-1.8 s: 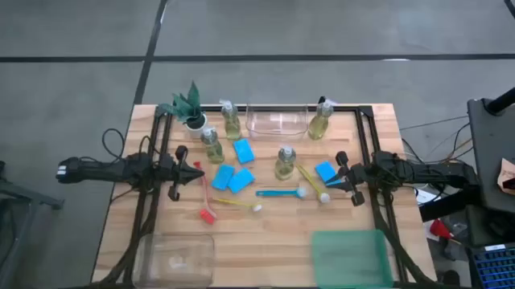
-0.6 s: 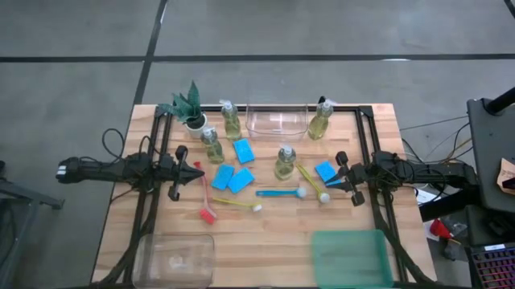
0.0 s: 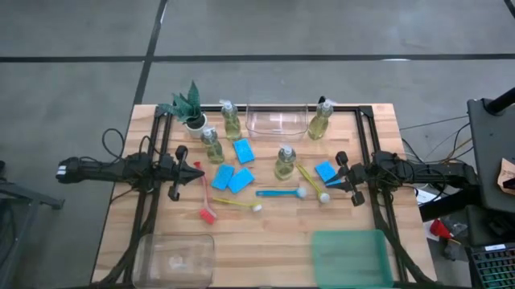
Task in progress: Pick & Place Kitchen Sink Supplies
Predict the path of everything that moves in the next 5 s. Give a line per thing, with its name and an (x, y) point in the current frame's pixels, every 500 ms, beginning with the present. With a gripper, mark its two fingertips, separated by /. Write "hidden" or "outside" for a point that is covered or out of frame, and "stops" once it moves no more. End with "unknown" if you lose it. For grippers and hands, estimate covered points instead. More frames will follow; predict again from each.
yellow soap pump bottle: (285, 164) (285, 164) (285, 164) (285, 164) (285, 164) (285, 164) (285, 164) (285, 164) (286, 163) (283, 148) (278, 128)
robot's right gripper: (326, 186)/(325, 184) (326, 186)/(325, 183) (326, 182)/(325, 180) (322, 166)/(320, 159) (298, 157)/(301, 143) (278, 155)/(283, 140) (280, 157)/(284, 144) (282, 154)/(285, 147) (283, 152)/(285, 147) (283, 138)/(285, 133) (277, 118)/(279, 112)

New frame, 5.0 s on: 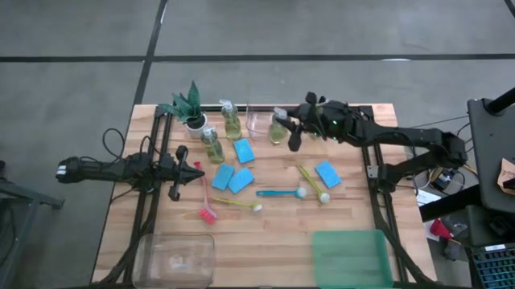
yellow soap pump bottle: (278, 128) (273, 116) (268, 105) (265, 102) (264, 103) stops
robot's right gripper: (277, 118)/(279, 112) (263, 100)/(266, 95) (263, 83)/(266, 80) (261, 86)/(265, 83) (261, 88)/(264, 85) (260, 90)/(265, 86) (268, 85)/(275, 78) (292, 96)/(297, 89) (313, 119)/(317, 113) (326, 133)/(330, 129) (325, 124)/(331, 119)

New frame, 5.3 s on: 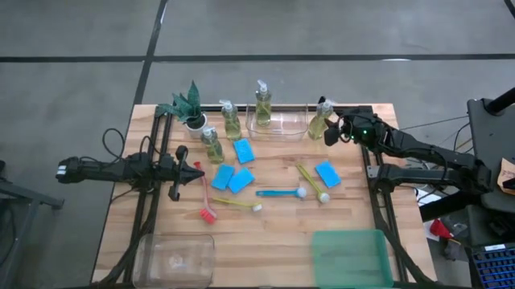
yellow soap pump bottle: (320, 121) (320, 121) (320, 121) (320, 121) (320, 121) (322, 115) (324, 107) (317, 99) (301, 97) (290, 100) (290, 102)
robot's right gripper: (324, 120)/(335, 113) (322, 114)/(333, 108) (319, 112)/(330, 106) (320, 109)/(329, 104) (321, 109)/(325, 106) (324, 106)/(328, 104) (327, 95)/(331, 92) (322, 86)/(326, 82) (301, 85)/(304, 81) (291, 86)/(294, 82) (297, 86)/(300, 84)

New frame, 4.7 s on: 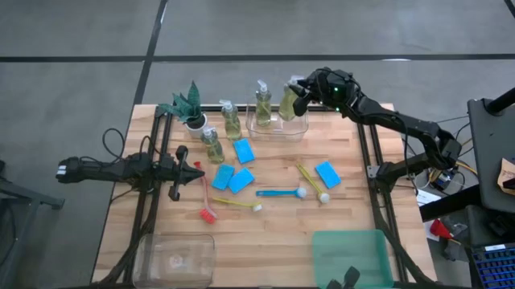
robot's right gripper: (291, 85)/(295, 82) (296, 86)/(300, 84) (290, 91)/(294, 89) (291, 90)/(298, 86) (290, 90)/(296, 83) (275, 123)/(275, 114) (271, 126)/(271, 117) (272, 130)/(273, 122) (277, 129)/(277, 123) (288, 139)/(288, 134) (316, 156)/(319, 152)

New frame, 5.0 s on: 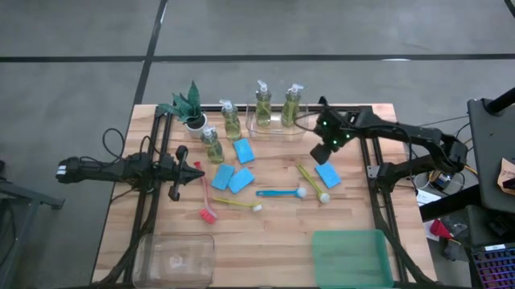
blue sponge: (327, 174) (327, 174) (327, 174) (327, 174) (333, 188) (339, 202) (343, 220) (344, 245) (348, 255) (345, 252) (343, 249)
robot's right gripper: (316, 156)/(319, 152) (329, 169)/(334, 165) (329, 171)/(334, 168) (330, 170)/(330, 170) (332, 165)/(332, 165) (335, 177)/(335, 177) (345, 213)/(345, 212) (345, 237)/(345, 237) (348, 246)/(348, 246) (347, 246)/(347, 245) (344, 248)/(345, 241)

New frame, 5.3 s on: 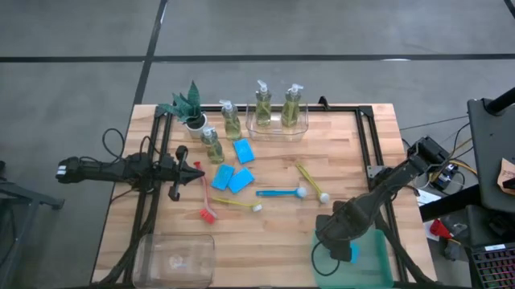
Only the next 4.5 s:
robot's right gripper: (337, 241)/(338, 234) (315, 218)/(315, 212) (303, 194)/(303, 190) (283, 183)/(284, 177) (267, 179)/(265, 167) (253, 162)/(252, 151) (248, 158)/(247, 150) (249, 163)/(247, 156) (250, 161)/(249, 158) (252, 157)/(252, 157)

